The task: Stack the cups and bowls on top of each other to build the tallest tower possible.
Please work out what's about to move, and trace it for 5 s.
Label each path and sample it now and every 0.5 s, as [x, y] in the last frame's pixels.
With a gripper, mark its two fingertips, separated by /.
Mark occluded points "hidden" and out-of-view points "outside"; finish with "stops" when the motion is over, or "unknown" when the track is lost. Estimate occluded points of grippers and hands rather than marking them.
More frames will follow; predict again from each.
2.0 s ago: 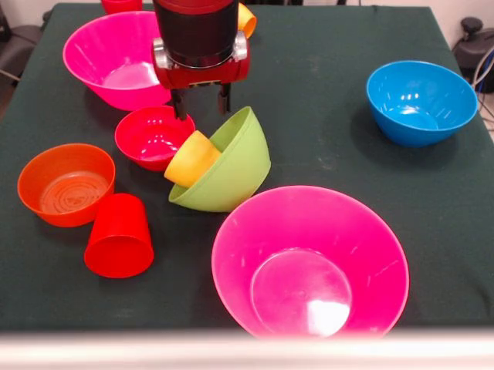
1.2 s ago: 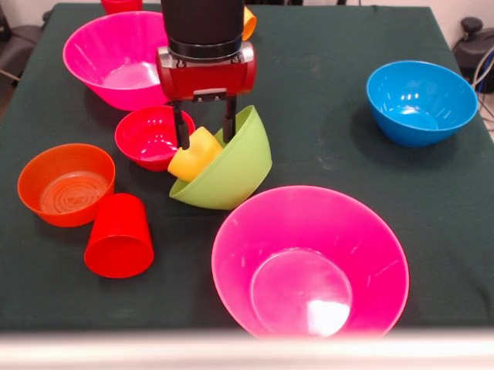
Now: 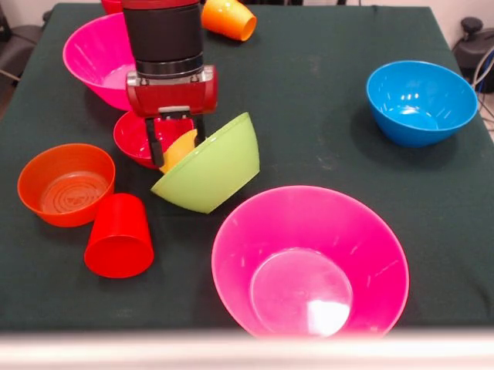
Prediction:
green bowl: [211, 165] [217, 165] [232, 161] [229, 159] [224, 141] [223, 128] [226, 134] [243, 141] [259, 142] [265, 137] [266, 135]
yellow cup: [190, 157] [201, 153] [237, 146] [251, 146] [254, 143] [254, 129] [250, 128] [248, 126] [243, 130] [242, 142] [243, 149]
small red bowl: [154, 137] [154, 137] [153, 135] [150, 129] [150, 129] [147, 130] [144, 130] [142, 131] [136, 134] stops
gripper: [201, 162]/[169, 165] [194, 173]/[177, 174] [212, 171]/[212, 171] [221, 167]/[221, 167] [255, 143]/[255, 143] [274, 102]/[274, 102] [241, 117]/[241, 117] [202, 121]/[202, 121] [182, 166]/[182, 166] [191, 192]/[191, 192] [246, 194]/[246, 194]

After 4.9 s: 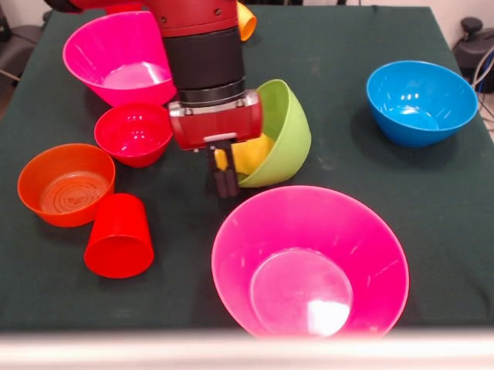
green bowl: [267, 136] [262, 132] [248, 113] [230, 100] [221, 97] [224, 109] [235, 127] [240, 138] stops
yellow cup: [243, 150] [242, 147] [252, 138] [242, 121] [234, 105] [222, 98] [242, 121] [239, 134] [225, 134] stops
small red bowl: [134, 134] [134, 134] [134, 134] [134, 134] [134, 134] [134, 134] [125, 171] [116, 218] [130, 229] [147, 235] [149, 236]
orange bowl: [67, 184] [67, 184] [67, 184] [67, 184] [67, 184] [67, 184] [47, 204] [33, 217] stops
red cup: [120, 237] [120, 237] [120, 237] [120, 237] [120, 237] [120, 237] [122, 262] [123, 290] [105, 304] [80, 316] hidden
large pink bowl: [130, 59] [130, 59] [130, 59] [130, 59] [128, 58] [120, 59] [116, 61] stops
gripper: [233, 195]/[233, 195] [286, 181]/[286, 181] [314, 143]/[314, 143] [310, 111]/[310, 111] [253, 91]/[253, 91] [184, 99]/[184, 99] [148, 143]/[148, 143] [128, 184]/[128, 184] [198, 199]/[198, 199] [303, 186]/[303, 186] [367, 174]/[367, 174]

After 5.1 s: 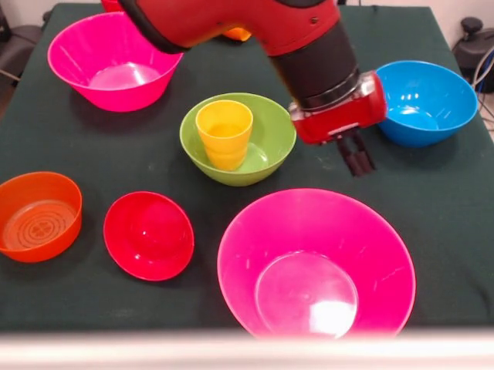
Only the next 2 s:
green bowl: [238, 139] [238, 139] [184, 140] [167, 144] [164, 144]
yellow cup: [225, 134] [225, 134] [174, 138] [157, 142] [154, 143]
small red bowl: [149, 236] [141, 233] [135, 228] stops
gripper: [371, 172]/[371, 172] [332, 135]/[332, 135] [255, 115]/[255, 115] [196, 106]/[196, 106] [153, 93]/[153, 93]

